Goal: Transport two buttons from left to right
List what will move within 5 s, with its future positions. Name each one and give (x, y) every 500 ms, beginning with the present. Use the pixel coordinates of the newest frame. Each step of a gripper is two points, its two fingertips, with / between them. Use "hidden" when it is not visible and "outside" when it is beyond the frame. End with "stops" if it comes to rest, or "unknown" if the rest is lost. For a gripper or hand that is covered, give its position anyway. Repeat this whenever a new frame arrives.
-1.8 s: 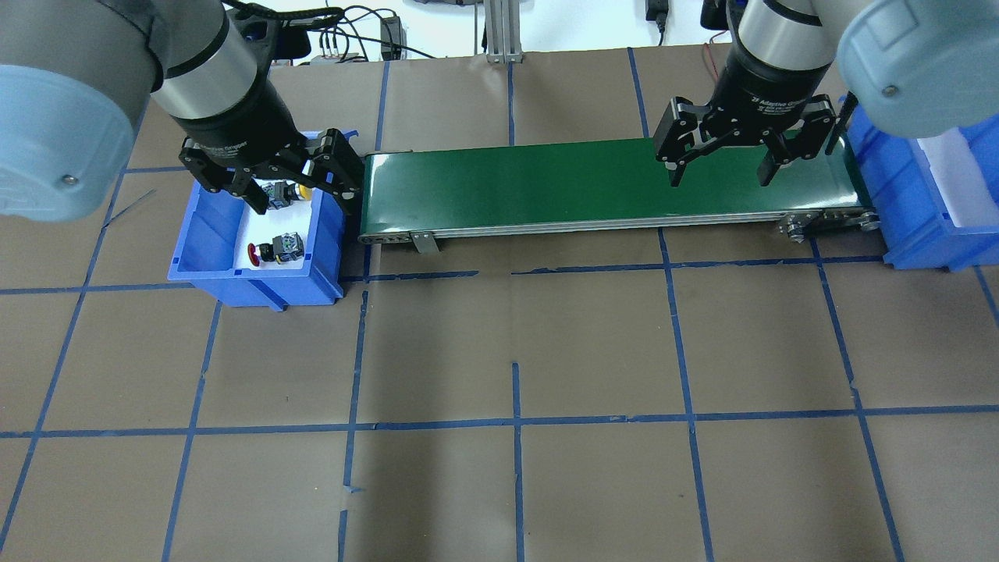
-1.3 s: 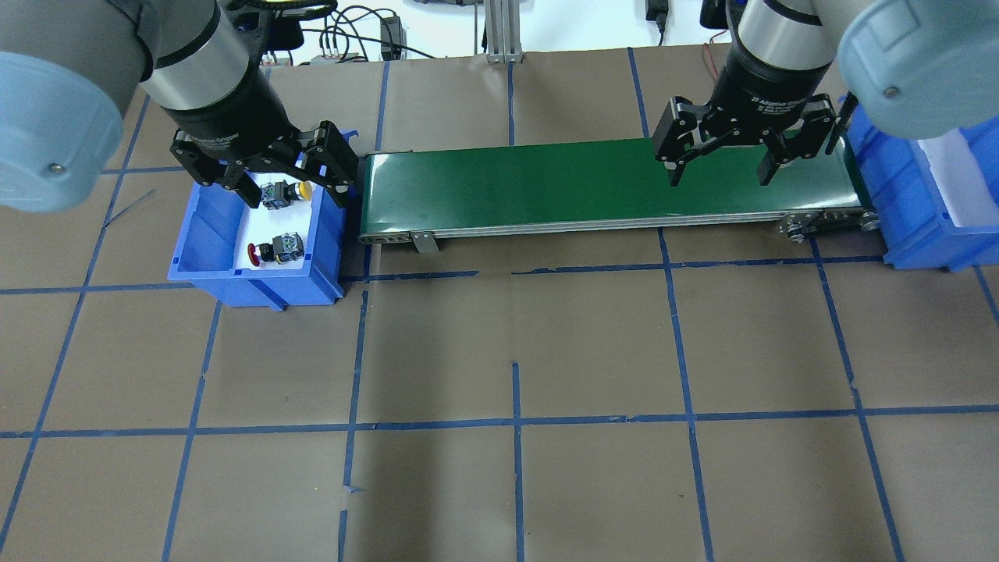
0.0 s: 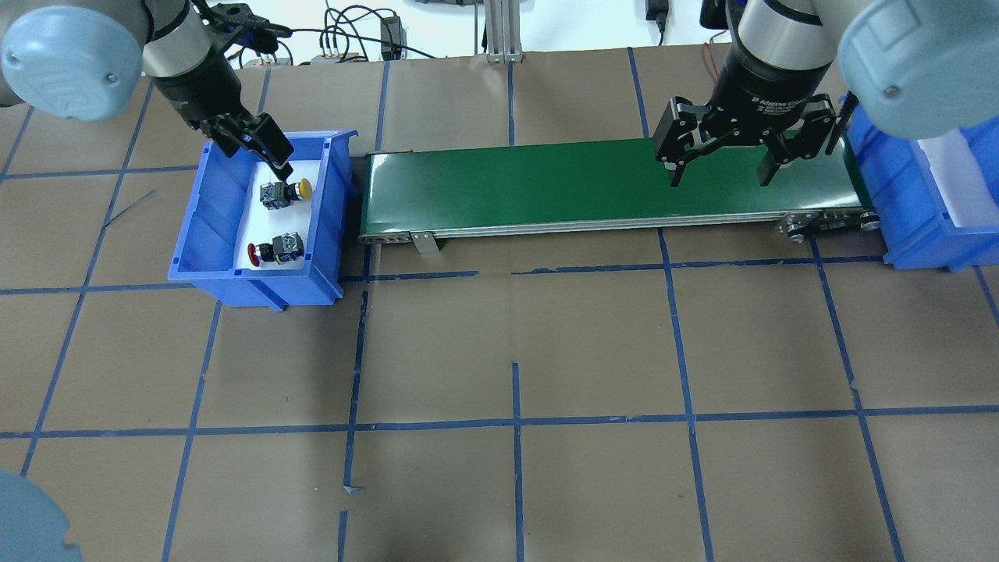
red push button: (276, 250) (276, 250) (276, 250) (276, 250) (276, 249) (262, 222) (252, 193) (325, 182) (397, 172) (448, 176) (478, 190)
robot's left gripper: (235, 153)/(284, 174) (243, 169)/(267, 204) (244, 201)/(257, 235) (256, 225)/(268, 255) (267, 240)/(276, 264) (262, 228)/(268, 244) (241, 192)/(255, 209) (297, 168)/(322, 178) (396, 161)/(422, 161) (454, 187)/(479, 185) (470, 195)/(495, 189)
robot's right gripper: (675, 181)/(757, 181) (674, 181)/(755, 181) (672, 181)/(753, 181) (673, 182)/(754, 182) (669, 188)/(750, 188) (670, 191)/(751, 191) (679, 187)/(763, 186) (687, 194)/(771, 195) (703, 190)/(786, 193) stops

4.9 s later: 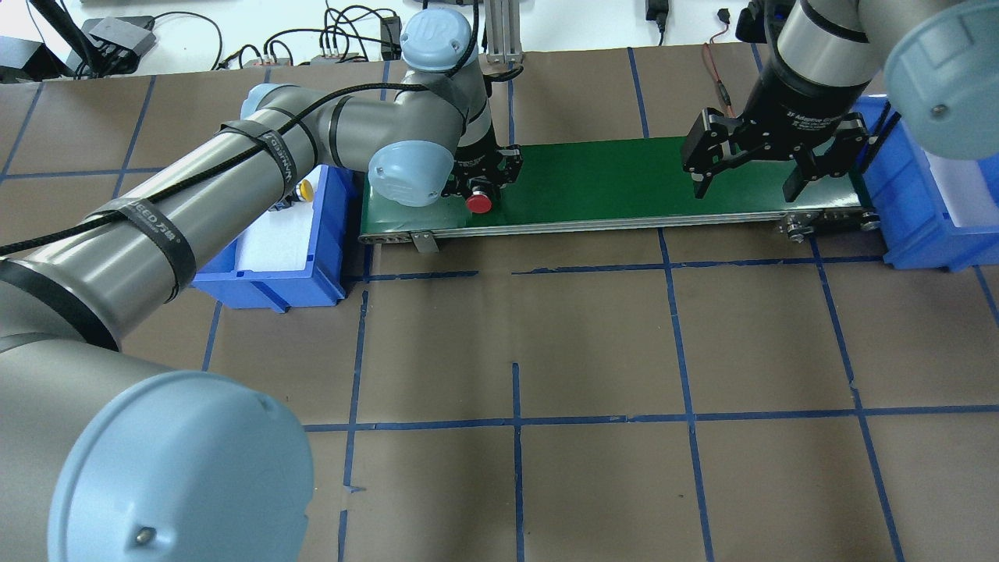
red push button: (476, 190) (486, 187) (492, 186) (497, 185) (508, 184) (515, 184) (524, 184) (530, 183) (537, 183) (542, 183) (553, 181)
yellow push button: (286, 194) (286, 194) (286, 194) (286, 194) (286, 194) (286, 194) (286, 194) (286, 194) (284, 194) (275, 181) (332, 153)
robot's left gripper: (470, 196)/(495, 191) (460, 191)/(502, 182) (408, 160)/(466, 150) (298, 118)/(353, 124) (245, 108)/(289, 133) (253, 121)/(271, 161) (276, 162)/(282, 199) (286, 180)/(290, 215) (285, 186)/(288, 204) (263, 163)/(276, 175) (323, 146)/(344, 153)

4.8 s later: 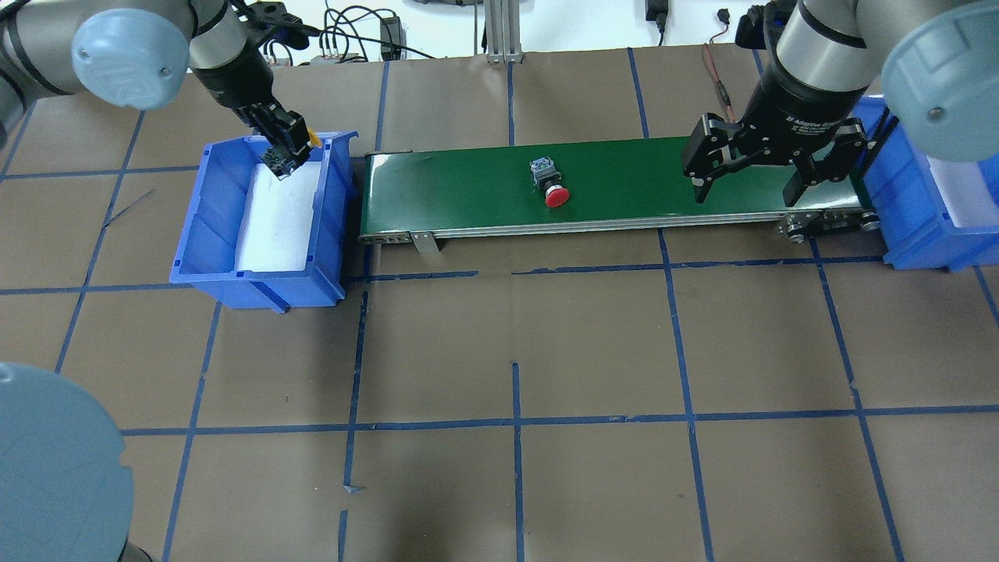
red push button: (549, 181) (557, 181) (562, 181) (570, 181) (577, 180) (585, 180) (594, 180) (602, 178) (609, 178) (617, 178) (626, 178)
yellow push button: (292, 155) (377, 154) (423, 172) (429, 175) (434, 179) (440, 182) (449, 181) (457, 181) (464, 181) (472, 181) (480, 180)
robot's left gripper: (286, 149)/(304, 158) (377, 155)/(400, 157) (415, 176)/(438, 174) (413, 182)/(437, 179) (372, 165)/(431, 159) (314, 188)/(391, 181) (295, 184)/(376, 176) (294, 169)/(375, 161) stops
robot's right gripper: (701, 197)/(782, 201) (701, 198)/(782, 202) (700, 200)/(781, 204) (700, 200)/(781, 204) (701, 198)/(782, 202) (690, 169)/(767, 171) (669, 150)/(736, 148) (628, 160)/(687, 156) (601, 158)/(657, 152) (592, 160)/(646, 153) (596, 169)/(641, 163)

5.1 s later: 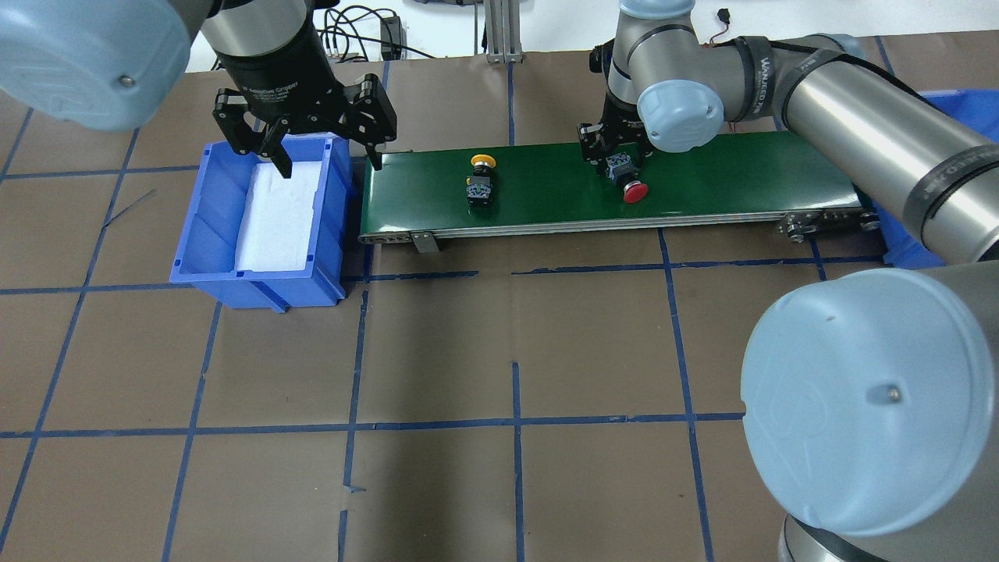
red push button: (627, 178) (650, 166) (761, 147) (873, 129) (954, 127) (976, 154) (978, 177) (969, 187) stops
yellow push button: (481, 180) (488, 179) (497, 179) (505, 178) (513, 178) (521, 177) (530, 176) (538, 176) (545, 176) (553, 175) (562, 175)
robot's right gripper: (598, 170)/(639, 164) (614, 156)/(638, 152) (665, 123)/(691, 119) (815, 100)/(844, 96) (956, 116)/(986, 112) (982, 148)/outside (952, 167)/(977, 164) (945, 164)/(985, 161) (925, 111)/(985, 103) (792, 98)/(851, 86) (682, 141)/(736, 130)

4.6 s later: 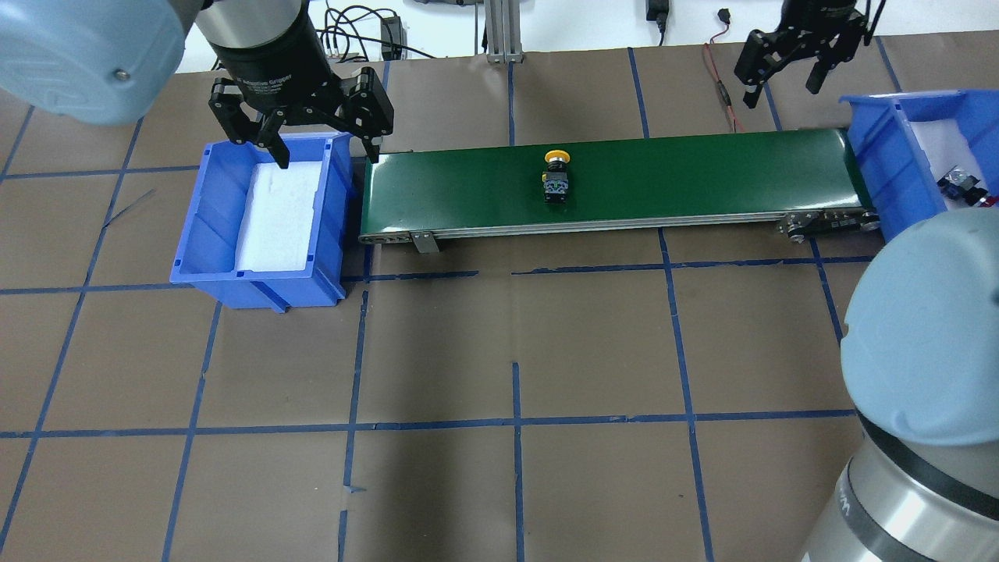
yellow push button: (556, 175) (564, 175) (572, 175) (580, 175) (587, 175) (594, 174) (601, 173) (611, 173) (620, 172) (628, 172) (635, 172)
robot's right gripper: (750, 106)/(808, 94) (670, 155)/(724, 145) (655, 181)/(710, 171) stops

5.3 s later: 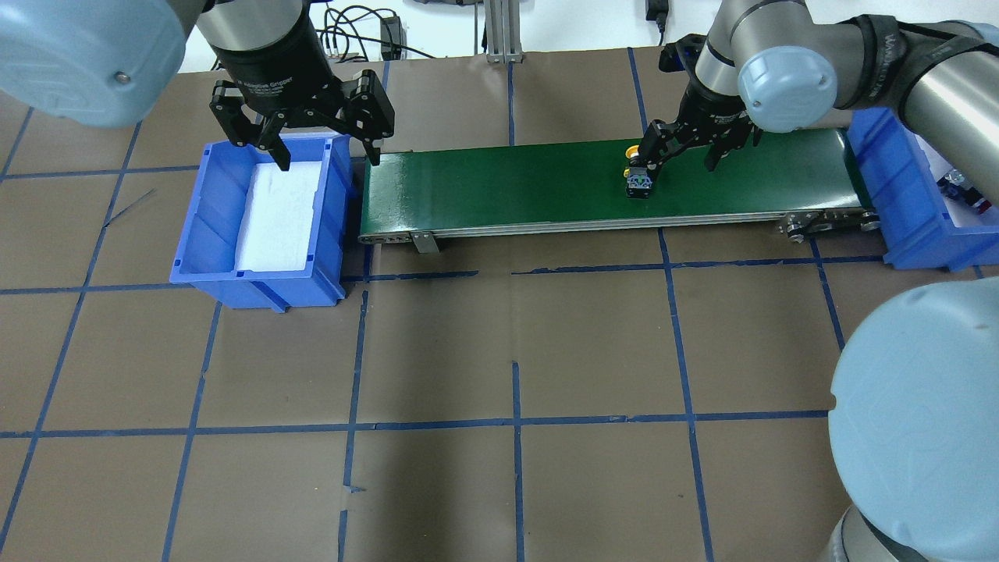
yellow push button: (638, 172) (650, 171) (660, 171) (666, 170) (681, 152) (716, 137) (791, 125) (869, 117) (909, 114) (925, 114) (963, 112)
robot's right gripper: (652, 177)/(705, 169) (645, 175)/(697, 168) (639, 181)/(686, 175) (647, 181)/(678, 177) (667, 160)/(690, 157) (700, 145)/(724, 141) (771, 134)/(797, 129) (859, 121)/(888, 116) (890, 121)/(918, 115) (909, 123)/(938, 116) (942, 118)/(972, 111)

